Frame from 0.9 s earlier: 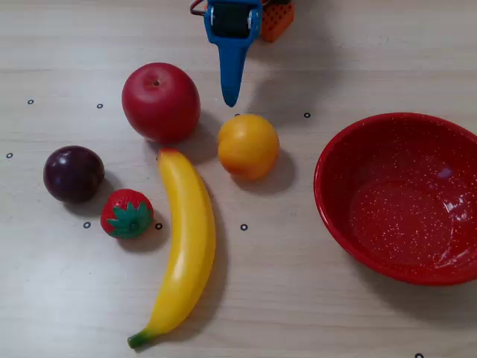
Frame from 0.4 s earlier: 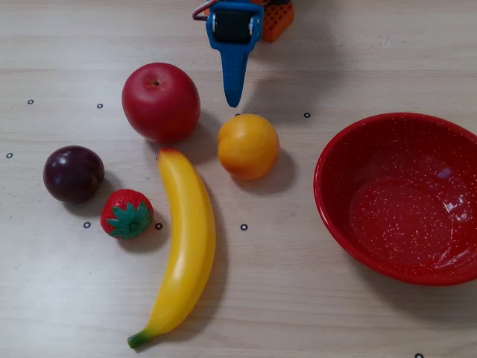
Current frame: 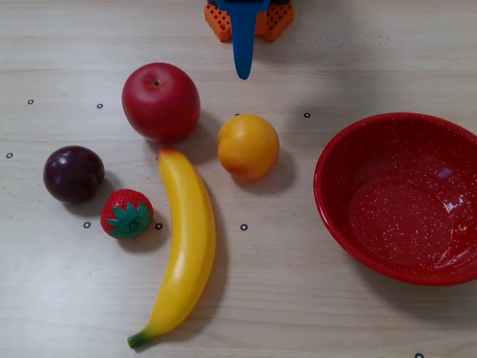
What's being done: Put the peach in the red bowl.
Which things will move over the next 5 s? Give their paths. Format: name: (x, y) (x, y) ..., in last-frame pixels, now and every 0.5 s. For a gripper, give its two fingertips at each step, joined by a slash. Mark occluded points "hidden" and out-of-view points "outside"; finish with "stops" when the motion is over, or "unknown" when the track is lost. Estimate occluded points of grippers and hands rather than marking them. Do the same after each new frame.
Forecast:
yellow-orange peach: (248, 147) (248, 147) (248, 147) (248, 147) (248, 147) (248, 147) (247, 145) (317, 78) (367, 58) (388, 106) (408, 154)
blue robot gripper: (244, 78)/(244, 75) (244, 84)/(244, 81) (233, 133)/(235, 108) (239, 182)/(240, 125) (253, 184)/(250, 121) (256, 189)/(252, 122) (257, 185)/(253, 124) (348, 109)/(318, 63) (411, 84)/(362, 45) (433, 137)/(374, 92) (455, 190)/(386, 139)

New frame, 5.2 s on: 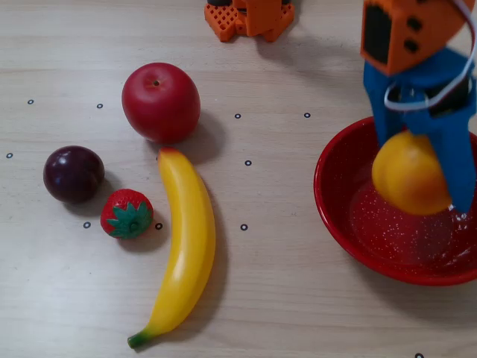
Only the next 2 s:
yellow-orange peach: (416, 173) (437, 207) (446, 204) (447, 200) (446, 216)
blue robot gripper: (464, 211)/(391, 158) (435, 154)/(400, 129) (332, 94)/(329, 90) (254, 99)/(254, 95) (237, 106)/(237, 102)

